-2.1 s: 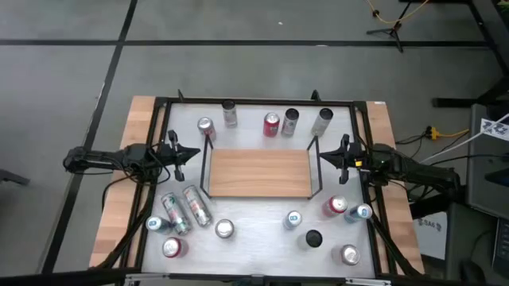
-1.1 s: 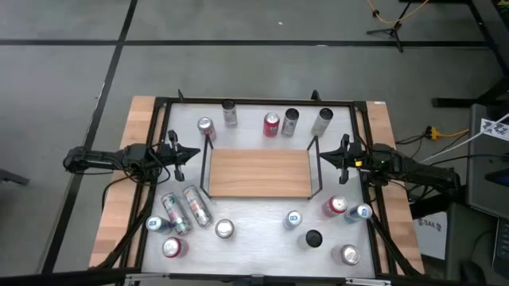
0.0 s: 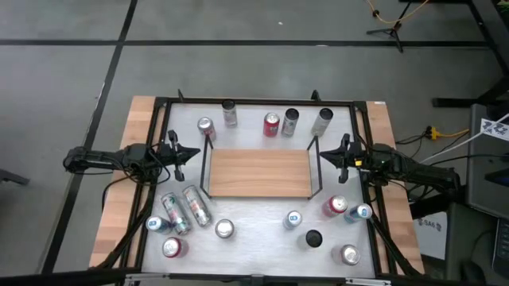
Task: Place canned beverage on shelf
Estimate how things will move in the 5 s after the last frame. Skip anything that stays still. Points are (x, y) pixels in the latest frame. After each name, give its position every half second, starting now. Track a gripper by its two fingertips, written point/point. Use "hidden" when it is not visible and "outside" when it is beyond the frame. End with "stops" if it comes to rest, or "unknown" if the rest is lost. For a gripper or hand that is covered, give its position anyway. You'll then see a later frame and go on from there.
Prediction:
robot's right gripper: (320, 154)/(320, 153) (320, 157)/(321, 144) (324, 155)/(325, 139) (334, 131)/(341, 117) (330, 107)/(347, 96) (324, 100)/(342, 93) (317, 110)/(334, 104) (316, 119)/(333, 114) (315, 121)/(330, 117) (317, 121)/(328, 117) (316, 108)/(328, 106)

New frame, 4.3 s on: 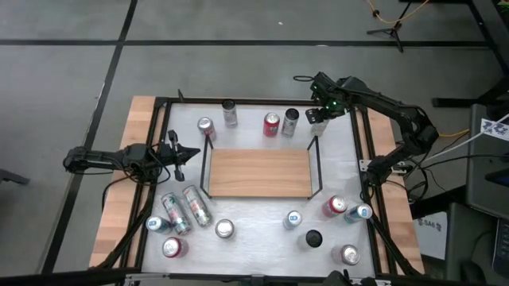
white slim can with black lid: (321, 122) (318, 120) (313, 106) (308, 122) (302, 136) (300, 143) (300, 144) (299, 147) stops
robot's right gripper: (317, 121)/(328, 117) (316, 116)/(327, 113) (313, 102)/(324, 100) (307, 118)/(318, 116) (301, 133)/(313, 129) (295, 140)/(307, 135) (295, 140)/(307, 135) (295, 145)/(307, 140) stops

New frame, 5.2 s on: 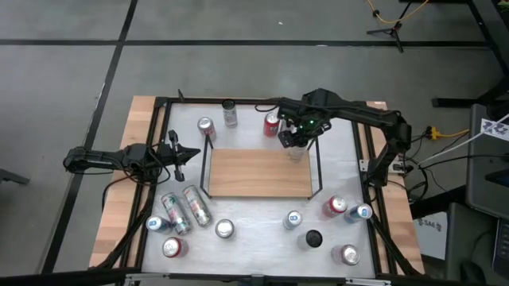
robot's left gripper: (201, 151)/(201, 151) (201, 151)/(201, 151) (196, 144)/(196, 144) (179, 130)/(179, 132) (178, 112)/(183, 122) (194, 95)/(203, 105) (227, 96)/(234, 108) (234, 98)/(240, 110) stops
robot's right gripper: (292, 144)/(307, 138) (289, 129)/(303, 123) (281, 115)/(293, 106) (282, 113)/(294, 104) (282, 113)/(294, 104) (283, 113)/(294, 104) (287, 107)/(297, 97) (283, 117)/(292, 107) (285, 120)/(293, 109) (285, 119)/(294, 108) (285, 124)/(293, 112)

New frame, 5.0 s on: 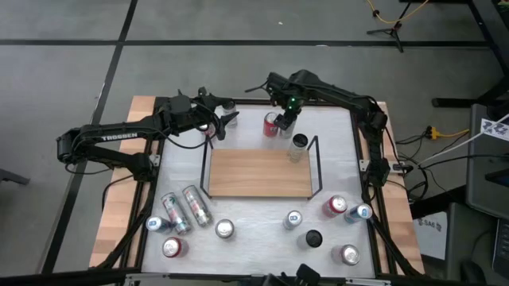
silver slim can with black lid: (288, 124) (288, 124) (288, 124) (288, 122) (283, 113) (275, 120) (268, 143) (270, 165) (276, 167) stops
red soda can: (271, 125) (271, 125) (271, 125) (270, 124) (263, 123) stops
robot's left gripper: (233, 100)/(239, 112) (233, 100)/(239, 112) (233, 100)/(239, 112) (233, 100)/(239, 112) (233, 100)/(239, 112) (233, 100)/(239, 112) (234, 101)/(240, 114) (239, 123)/(241, 137) (242, 140)/(240, 154) stops
robot's right gripper: (285, 124)/(293, 112) (286, 125)/(294, 115) (287, 125)/(294, 115) (290, 124)/(296, 115) (283, 113)/(290, 103) (277, 121)/(282, 109) (272, 144)/(274, 131) (273, 167)/(271, 153) (279, 171)/(277, 158) stops

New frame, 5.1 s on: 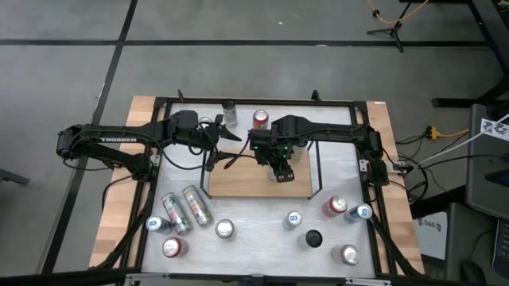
robot's left gripper: (242, 141)/(240, 156) (242, 141)/(240, 156) (242, 141)/(240, 156) (242, 141)/(240, 156) (244, 140)/(242, 155) (260, 139)/(257, 154) (283, 149)/(278, 163) (280, 157)/(274, 170) (279, 155)/(275, 168) stops
robot's right gripper: (278, 172)/(275, 156) (275, 172)/(272, 156) (275, 172)/(272, 156) (276, 174)/(272, 154) (277, 171)/(273, 150) (285, 160)/(283, 138) (302, 156)/(302, 133) (303, 158)/(304, 137) stops

